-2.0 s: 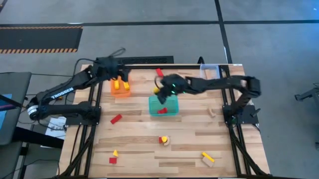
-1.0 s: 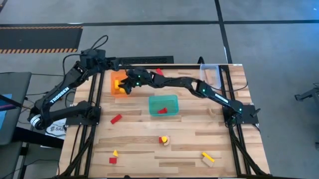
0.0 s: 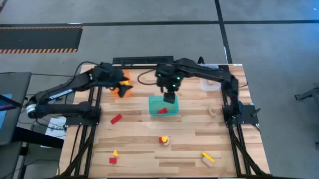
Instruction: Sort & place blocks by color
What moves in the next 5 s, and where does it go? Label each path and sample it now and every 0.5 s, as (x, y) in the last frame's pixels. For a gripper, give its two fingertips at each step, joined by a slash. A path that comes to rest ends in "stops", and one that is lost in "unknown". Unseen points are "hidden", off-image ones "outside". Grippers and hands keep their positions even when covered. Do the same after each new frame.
plain wooden rectangular block: (208, 162) (208, 162) (208, 162) (208, 162) (208, 162) hidden hidden (204, 158) (201, 147) hidden hidden
robot's left gripper: (130, 79)/(133, 86) (149, 69)/(154, 73) (162, 65)/(166, 70) (165, 69)/(168, 76) (165, 70)/(167, 76) (163, 72)/(166, 78) stops
robot's right gripper: (168, 100)/(170, 93) (187, 108)/(192, 102) (197, 132)/(202, 126) (197, 159)/(205, 155) (202, 156)/(209, 151) (204, 167)/(211, 162) (203, 167)/(211, 162) (197, 157)/(204, 151) (196, 141)/(202, 134) (193, 129)/(198, 122) (195, 125)/(194, 116)

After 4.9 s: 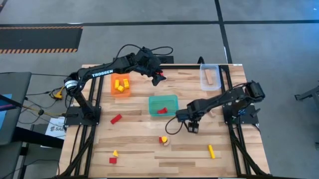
robot's left gripper: (163, 72)/(166, 78) (162, 73)/(165, 79) (156, 73)/(159, 80) (145, 59)/(150, 66) (141, 56)/(146, 62) (141, 55)/(146, 61) (138, 57)/(143, 63) (136, 84)/(138, 90) (121, 110)/(122, 118) (114, 111)/(119, 118) (112, 117)/(117, 123)
robot's right gripper: (194, 124)/(195, 116) (195, 127)/(193, 118) (194, 129)/(192, 121) (192, 121)/(192, 117) (204, 77)/(207, 75) (209, 74)/(213, 73) (207, 80)/(217, 77) (194, 103)/(203, 99) (189, 116)/(197, 110) (188, 112)/(196, 106) (189, 112)/(196, 106)

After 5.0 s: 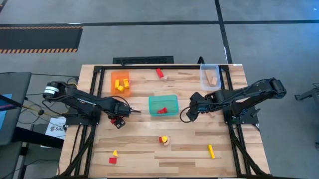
red rectangular block: (116, 118) (124, 117) (152, 102) (164, 102) stops
robot's left gripper: (112, 117)/(117, 123) (123, 118)/(124, 120) (155, 101)/(156, 102) (165, 100)/(166, 102) (156, 97)/(157, 105) (121, 137)/(120, 145) (111, 150)/(118, 154) (127, 136)/(131, 142) (130, 132)/(132, 140) (130, 128)/(132, 135) (131, 126)/(134, 133)
robot's right gripper: (189, 112)/(196, 106) (189, 112)/(196, 106) (186, 110)/(193, 104) (186, 113)/(193, 106) (186, 112)/(193, 105) (183, 112)/(189, 104) (180, 114)/(186, 106) (171, 134)/(172, 123) (162, 145)/(161, 133) (158, 144)/(158, 132) (159, 143)/(158, 133)

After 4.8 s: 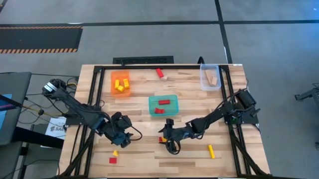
red rectangular block: (160, 140) (160, 140) (160, 139) (161, 124) (167, 101) (171, 101) hidden hidden (170, 105) stops
robot's left gripper: (130, 127)/(133, 134) (131, 125)/(134, 132) (131, 125)/(134, 132) (131, 125)/(134, 132) (132, 116)/(136, 123) (133, 113)/(137, 120) (133, 113)/(137, 120) stops
robot's right gripper: (159, 143)/(158, 132) (160, 143)/(159, 133) (159, 141)/(159, 135) (162, 124)/(162, 122) (165, 100)/(165, 98) (170, 99)/(170, 96) (170, 110)/(171, 104) (169, 105)/(171, 97) (188, 108)/(192, 100) (206, 110)/(213, 105) (209, 113)/(216, 109)

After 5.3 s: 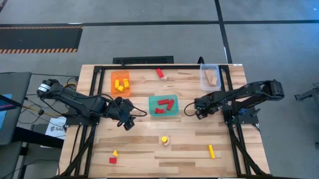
plain wooden arch block: (211, 113) (208, 96) (206, 81) (210, 78) stops
robot's left gripper: (132, 111)/(136, 117) (133, 109)/(137, 115) (137, 108)/(141, 114) (136, 103)/(141, 107) (135, 99)/(141, 103) (130, 90)/(135, 95) (116, 130)/(116, 138) (115, 161)/(114, 171) (118, 156)/(118, 166) (113, 157)/(112, 167) (113, 157)/(111, 167)
robot's right gripper: (205, 115)/(211, 112) (200, 104)/(201, 103) (205, 73)/(206, 72) (204, 73)/(206, 72) (201, 75)/(207, 72) (179, 69)/(185, 66) (167, 79)/(172, 74) stops

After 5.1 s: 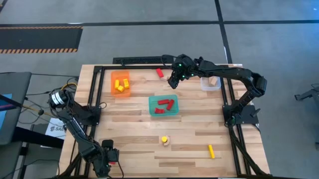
red rectangular block: (112, 162) (112, 162) (129, 164) (139, 166) (139, 166) (139, 166) (139, 165) (139, 164) hidden (157, 105) (157, 106)
robot's left gripper: (112, 156)/(111, 166) (112, 157)/(110, 164) (117, 159)/(117, 161) (128, 143)/(128, 145) (134, 154)/(134, 165) (140, 159)/(142, 170) (144, 158)/(146, 166) (145, 155)/(146, 158) (161, 118)/(163, 121) (167, 96)/(169, 98) (161, 93)/(167, 100)
robot's right gripper: (167, 81)/(171, 76) (167, 81)/(172, 76) (167, 81)/(172, 76) (168, 95)/(171, 89) (178, 118)/(182, 110) (183, 133)/(187, 126) (186, 134)/(190, 127) (189, 133)/(194, 125) (195, 128)/(199, 120) (203, 122)/(207, 115) (198, 115)/(203, 109)

